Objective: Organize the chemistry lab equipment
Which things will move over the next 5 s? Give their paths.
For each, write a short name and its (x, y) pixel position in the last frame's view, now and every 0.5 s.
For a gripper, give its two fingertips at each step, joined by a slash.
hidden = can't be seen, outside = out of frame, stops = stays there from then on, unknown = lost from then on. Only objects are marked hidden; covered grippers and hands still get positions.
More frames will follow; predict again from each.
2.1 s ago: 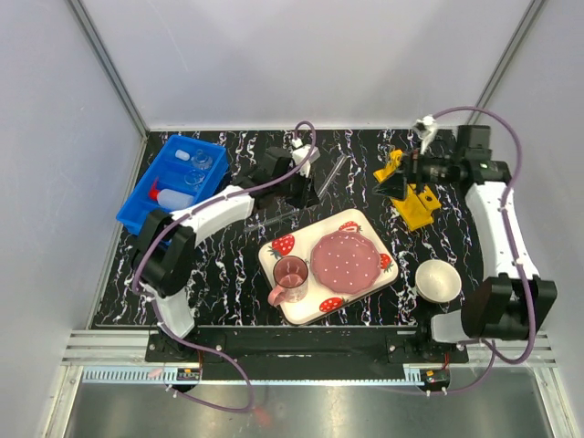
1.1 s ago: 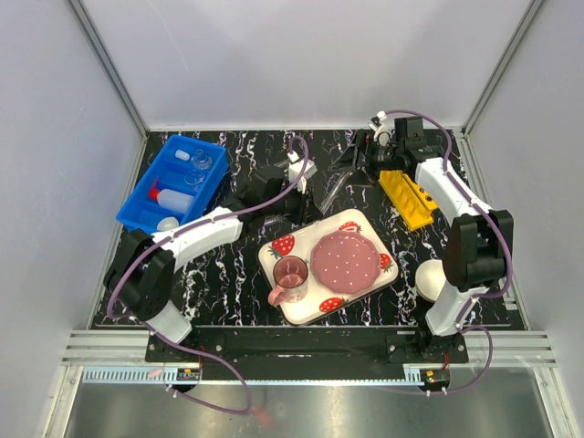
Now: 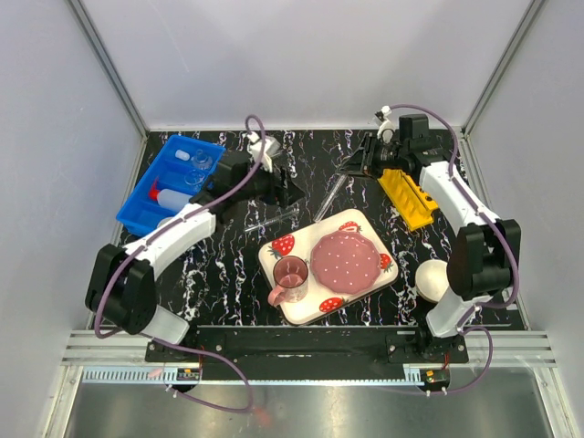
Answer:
long glass test tube: (332, 196) (337, 195) (343, 193) (349, 192) (355, 191) (360, 191) (384, 178) (410, 168) (418, 167) (416, 168) (412, 172)
short glass test tube: (273, 155) (266, 153) (264, 150) (264, 147) (265, 146) (270, 150) (274, 154) (276, 157) (280, 160) (282, 162) (285, 163)
robot's left gripper: (287, 187)/(305, 193) (244, 148)/(266, 145) (241, 142)/(258, 133) (248, 139)/(261, 127) (251, 148)/(264, 136) (258, 152)/(272, 142) (262, 156)/(277, 148) (265, 161)/(280, 154) (267, 162)/(282, 155) stops
robot's right gripper: (338, 171)/(341, 173) (343, 169)/(346, 170) (347, 174)/(350, 175) (363, 167)/(366, 168) (365, 166)/(368, 166) (368, 166)/(371, 167) (393, 150)/(397, 150) (418, 145)/(424, 144) (425, 142)/(430, 142) (419, 147)/(424, 147) (416, 149)/(421, 149)

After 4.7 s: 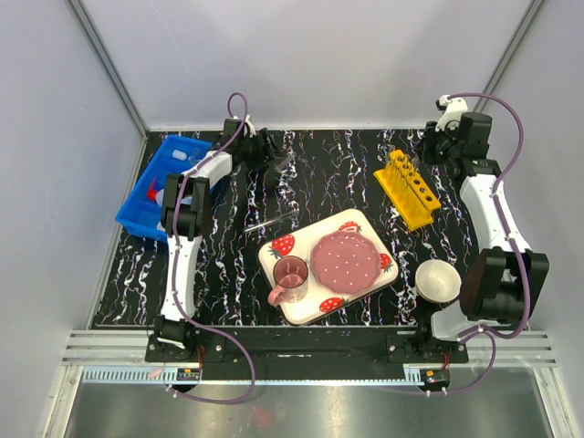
robot's left gripper: (268, 164)/(283, 157) (268, 164)/(283, 157) (268, 164)/(284, 157) (268, 165)/(284, 157) (266, 162)/(283, 155) (255, 162)/(274, 158) (237, 201)/(262, 206) (252, 209)/(274, 226) (265, 211)/(278, 225) (275, 214)/(281, 221) (280, 216)/(282, 219)
robot's right gripper: (417, 148)/(422, 148) (415, 153)/(420, 153) (411, 164)/(416, 163) (403, 172)/(420, 168) (403, 179)/(432, 167) (392, 198)/(415, 183) (381, 222)/(398, 207) (384, 223)/(401, 212) (387, 221)/(405, 210) stops

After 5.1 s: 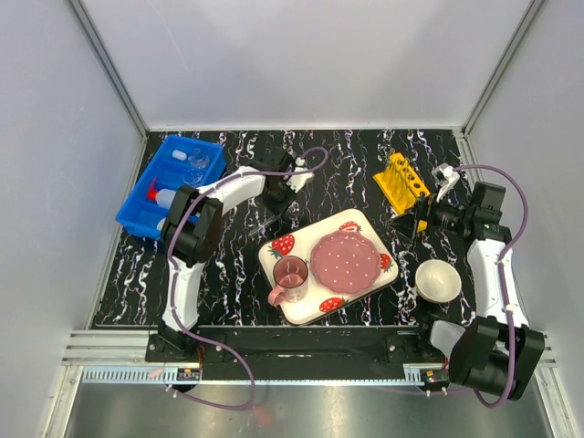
long glass test tube: (272, 220) (277, 198) (313, 203) (316, 209) (316, 207) (316, 205) hidden (397, 177) (430, 170) (425, 173) (421, 176)
robot's left gripper: (280, 214)/(282, 216) (285, 184)/(288, 185) (320, 195)/(321, 194) (333, 211)/(334, 209) (339, 218)/(340, 217) (335, 217)/(339, 212) (275, 176)/(287, 174) (229, 185)/(248, 185) (222, 201)/(241, 201) stops
robot's right gripper: (388, 222)/(405, 211) (386, 226)/(397, 205) (360, 237)/(343, 205) (340, 243)/(313, 224) (324, 245)/(314, 239) (321, 242)/(317, 239) (321, 242)/(318, 236) (395, 161)/(399, 157) (422, 155)/(427, 154) (416, 155)/(420, 153) (416, 157)/(420, 155)

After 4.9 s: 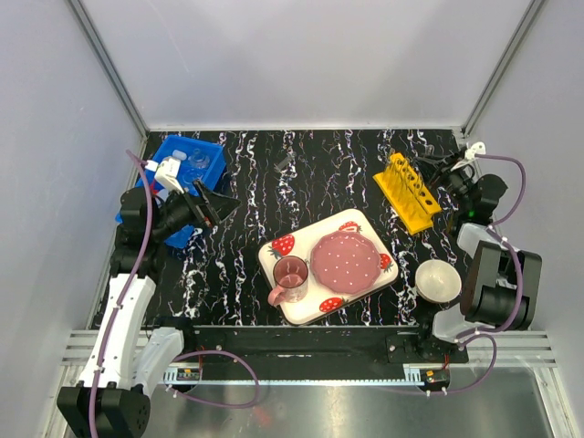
long glass test tube: (422, 176) (419, 180) (416, 183) (419, 179) (420, 176) (417, 180) (413, 184) stops
robot's left gripper: (221, 202)/(240, 200) (222, 200)/(240, 198) (222, 201)/(240, 199) (223, 203)/(241, 200) (223, 203)/(241, 200) (223, 203)/(241, 200) (222, 203)/(240, 199) (237, 204)/(255, 197) (261, 195)/(284, 195) (273, 173)/(294, 177) (271, 163)/(290, 168)
robot's right gripper: (416, 157)/(420, 155) (414, 160)/(418, 158) (410, 166)/(414, 165) (411, 164)/(415, 162) (415, 155)/(419, 153) (412, 161)/(416, 160) (409, 169)/(414, 166) (407, 170)/(423, 161) (408, 178)/(425, 171) (403, 201)/(421, 190) (400, 211)/(418, 201)

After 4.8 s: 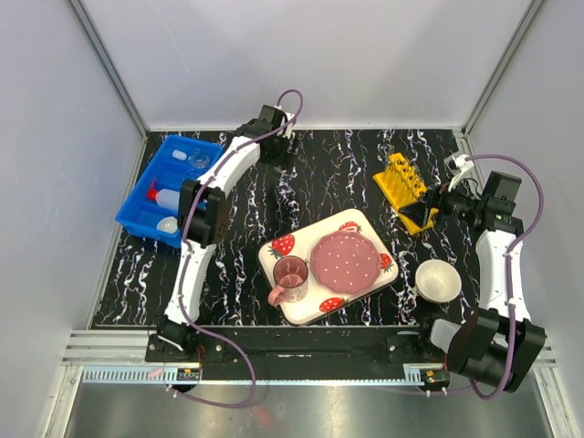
short glass test tube: hidden (284, 163) (284, 163) (285, 164) (287, 164) (287, 164) (286, 165) (282, 170) (284, 177) (313, 179) (334, 188)
robot's left gripper: (270, 163)/(291, 169) (272, 168)/(289, 174) (271, 164)/(286, 168) (272, 163)/(284, 167) (272, 165)/(282, 168) (271, 169)/(280, 171) (275, 170)/(279, 170) (272, 178)/(277, 178) (273, 191)/(277, 191) (298, 190)/(301, 190) (330, 202)/(331, 202)
robot's right gripper: (400, 209)/(418, 198) (404, 212)/(421, 202) (407, 212)/(423, 203) (408, 212)/(424, 203) (408, 213)/(423, 203) (408, 213)/(423, 203) (408, 213)/(423, 203) (407, 215)/(422, 204) (399, 213)/(413, 201) (356, 199)/(363, 194) (342, 185)/(355, 190)

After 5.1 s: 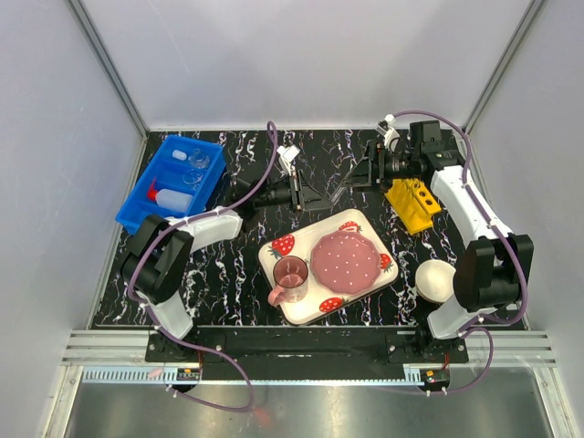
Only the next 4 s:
short glass test tube: (339, 192) (342, 197) (357, 204) (390, 199) (422, 195) (425, 196) (421, 197) stops
robot's left gripper: (332, 204)/(333, 203) (335, 210)/(336, 209) (319, 202)/(327, 203) (229, 185)/(250, 186) (227, 205)/(246, 202) (227, 205)/(246, 202) (217, 195)/(239, 194) (200, 171)/(220, 163) (173, 170)/(205, 165)
robot's right gripper: (341, 184)/(352, 189) (343, 187)/(345, 189) (365, 191)/(368, 191) (417, 197)/(422, 198) (427, 194)/(433, 194) (423, 195)/(428, 195) (414, 203)/(425, 204) (436, 187)/(471, 189) (484, 139)/(526, 153)

